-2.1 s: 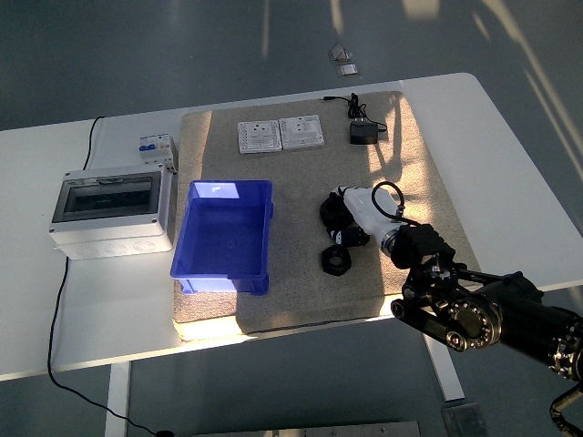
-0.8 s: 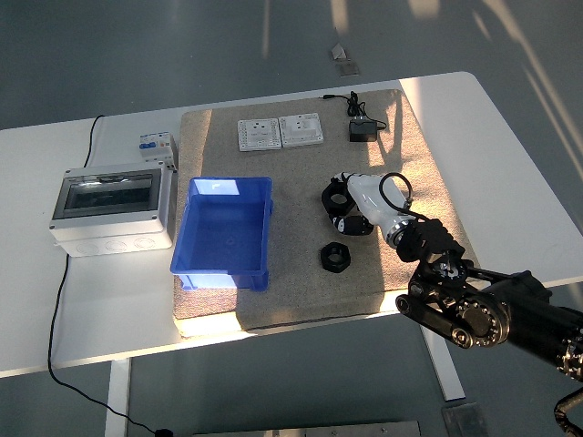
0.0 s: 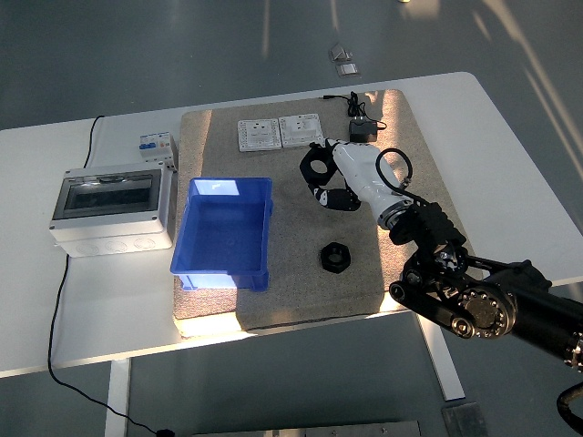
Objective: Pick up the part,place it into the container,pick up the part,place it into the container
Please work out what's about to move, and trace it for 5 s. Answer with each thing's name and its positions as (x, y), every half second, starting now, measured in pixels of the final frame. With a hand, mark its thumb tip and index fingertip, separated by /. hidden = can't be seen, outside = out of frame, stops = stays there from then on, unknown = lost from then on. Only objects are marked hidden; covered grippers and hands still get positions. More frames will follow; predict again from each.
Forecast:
black hex nut: (318, 167) (250, 198) (240, 236) (242, 246) (243, 255) (245, 262) stops
white and black robot hand: (310, 185)/(311, 146) (248, 218)/(237, 177) (239, 256)/(225, 217) (242, 265)/(227, 227) (244, 241)/(227, 202) (283, 211)/(271, 169) (360, 213)/(362, 165) (380, 231)/(382, 182) (350, 249)/(329, 211) (353, 260)/(328, 223) (351, 253)/(327, 214)

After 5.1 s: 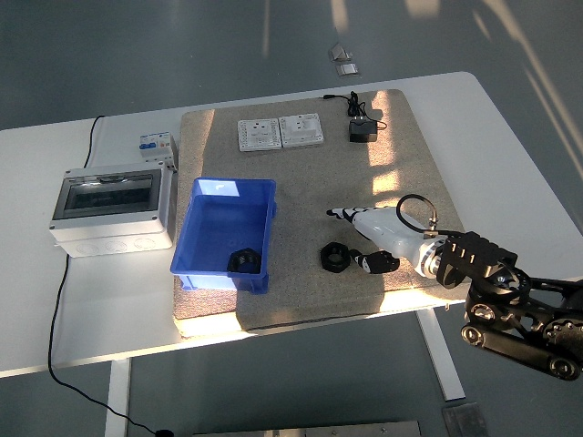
black hex nut: (335, 258) (335, 258) (334, 257) (332, 256) (331, 255) (332, 190) (248, 188) (219, 211) (226, 211) (233, 236) (227, 240)
white and black robot hand: (351, 251)/(327, 212) (349, 261)/(320, 221) (353, 263)/(325, 228) (341, 266)/(312, 235) (338, 268)/(314, 241) (336, 205)/(322, 172) (252, 204)/(235, 167) (225, 226)/(202, 193) (233, 226)/(210, 193) (241, 250)/(218, 220) (236, 255)/(214, 221)

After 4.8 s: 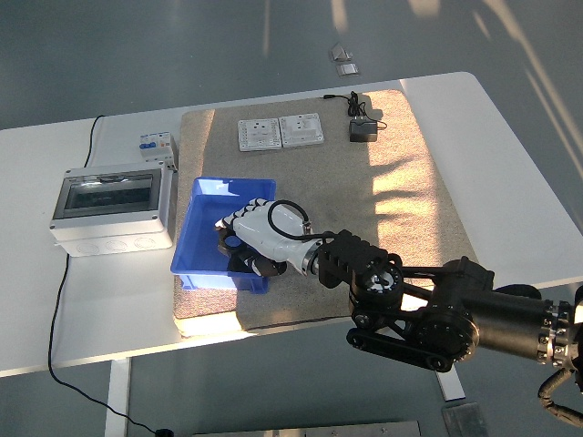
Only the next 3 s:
black hex nut: (232, 241) (219, 239) (230, 239) (236, 241) stops
white and black robot hand: (239, 255)/(216, 227) (233, 255)/(212, 213) (302, 179)/(307, 127) (416, 137)/(426, 109) (508, 138)/(511, 134) stops

